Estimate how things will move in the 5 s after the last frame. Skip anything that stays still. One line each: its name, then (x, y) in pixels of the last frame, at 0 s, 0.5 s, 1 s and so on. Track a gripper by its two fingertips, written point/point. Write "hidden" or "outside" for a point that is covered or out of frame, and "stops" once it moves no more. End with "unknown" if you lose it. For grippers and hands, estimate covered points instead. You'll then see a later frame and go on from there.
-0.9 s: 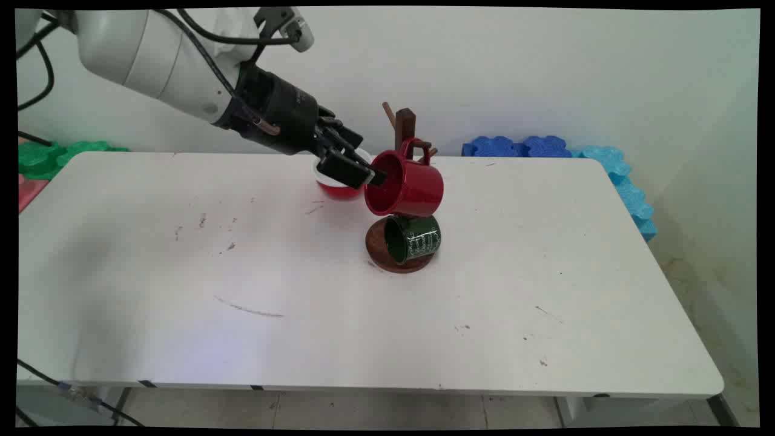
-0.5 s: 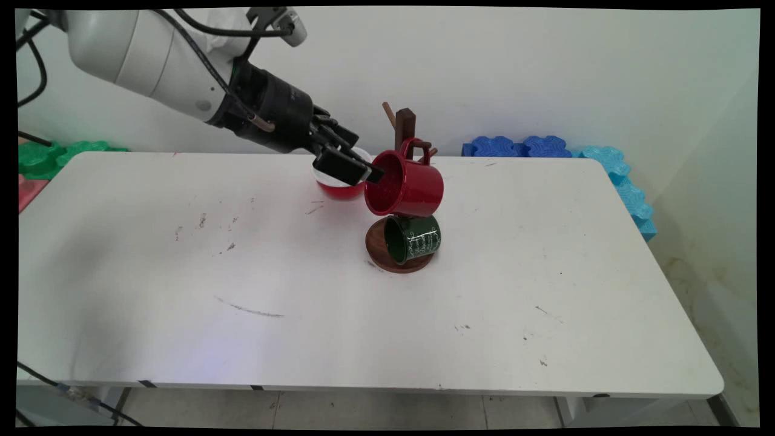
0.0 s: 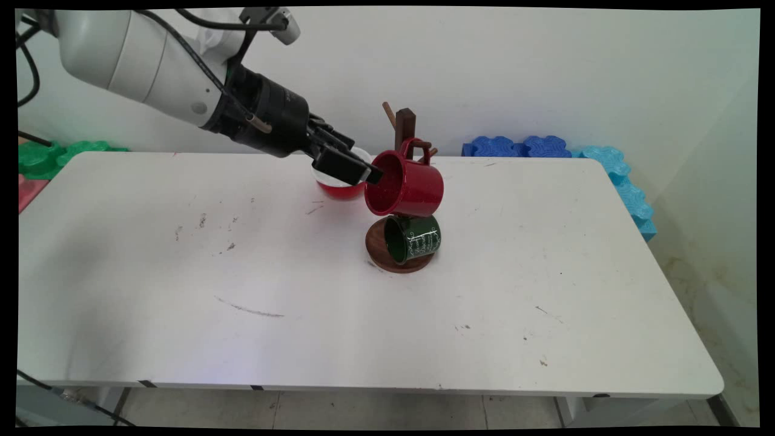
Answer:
black robot gripper: (380, 177)/(363, 150) (388, 181)/(368, 158) (401, 185)/(378, 166) (414, 188)/(389, 171) (424, 189)/(398, 173) (427, 189)/(404, 175) (419, 185)/(412, 179) (420, 183)/(414, 178) (423, 182)/(417, 177) (427, 186)/(421, 181) (431, 196)/(425, 190)

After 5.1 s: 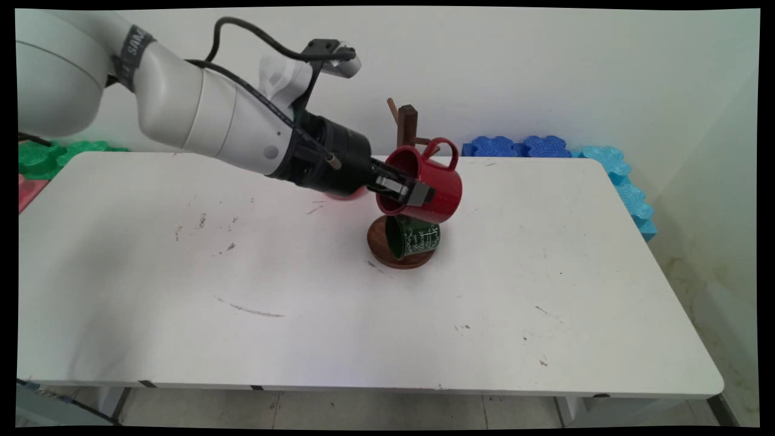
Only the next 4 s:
red mug: (420, 183) (393, 193) (357, 201) (320, 208) (303, 211) (292, 213) (282, 215) (282, 221) (285, 227)
black robot gripper: (431, 197)/(425, 191) (401, 211)/(398, 203) (361, 218)/(359, 211) (318, 225)/(318, 218) (299, 228)/(300, 221) (286, 229)/(288, 222) (275, 231)/(277, 224) (275, 235)/(277, 229) (275, 245)/(280, 234)

